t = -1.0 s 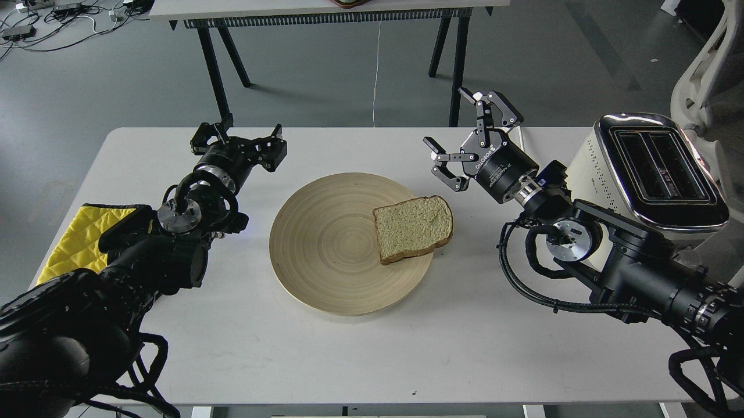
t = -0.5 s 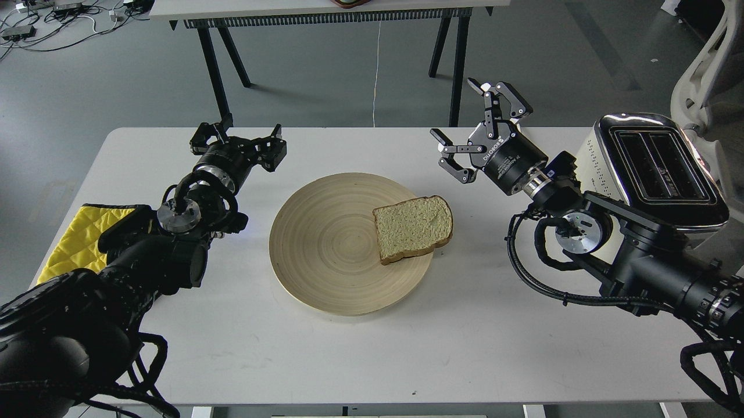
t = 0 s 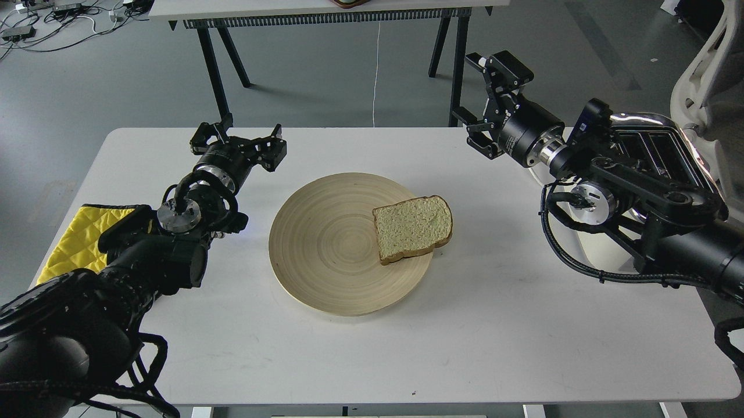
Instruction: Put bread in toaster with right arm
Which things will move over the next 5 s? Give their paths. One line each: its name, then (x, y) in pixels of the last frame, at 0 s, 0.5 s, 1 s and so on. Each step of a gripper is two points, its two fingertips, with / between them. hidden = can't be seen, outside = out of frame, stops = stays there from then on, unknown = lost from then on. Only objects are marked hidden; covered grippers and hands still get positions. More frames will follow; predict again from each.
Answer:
slice of bread: (413, 229) (413, 229) (413, 229) (413, 229) (413, 229) (410, 228) (406, 217) (442, 96) (619, 70) (691, 105) (676, 148)
robot's right gripper: (467, 66)/(459, 113) (464, 136)/(483, 167) (442, 182)/(457, 206) (440, 194)/(452, 214) (437, 205)/(445, 216) (437, 209)/(441, 214) (428, 188)/(429, 190) (485, 57)/(486, 61) outside (742, 88)/outside (719, 119)/(725, 122)

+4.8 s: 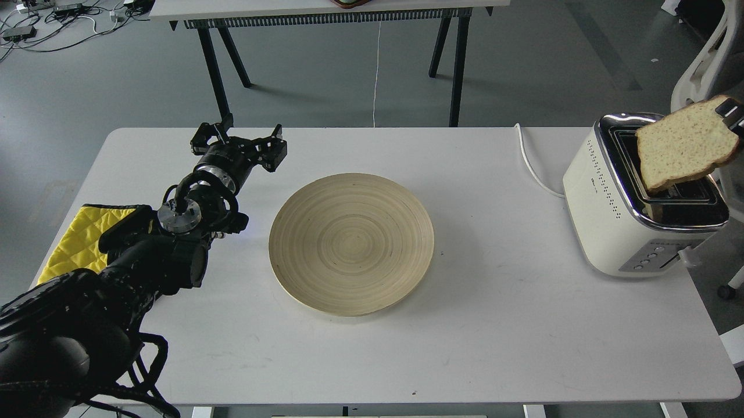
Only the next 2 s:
slice of bread: (686, 144) (659, 154) (653, 161) stops
robot's right gripper: (723, 111)/(726, 114) (695, 111)/(725, 129) (640, 61)/(665, 96) (483, 75)/(473, 126) (495, 104)/(459, 146)

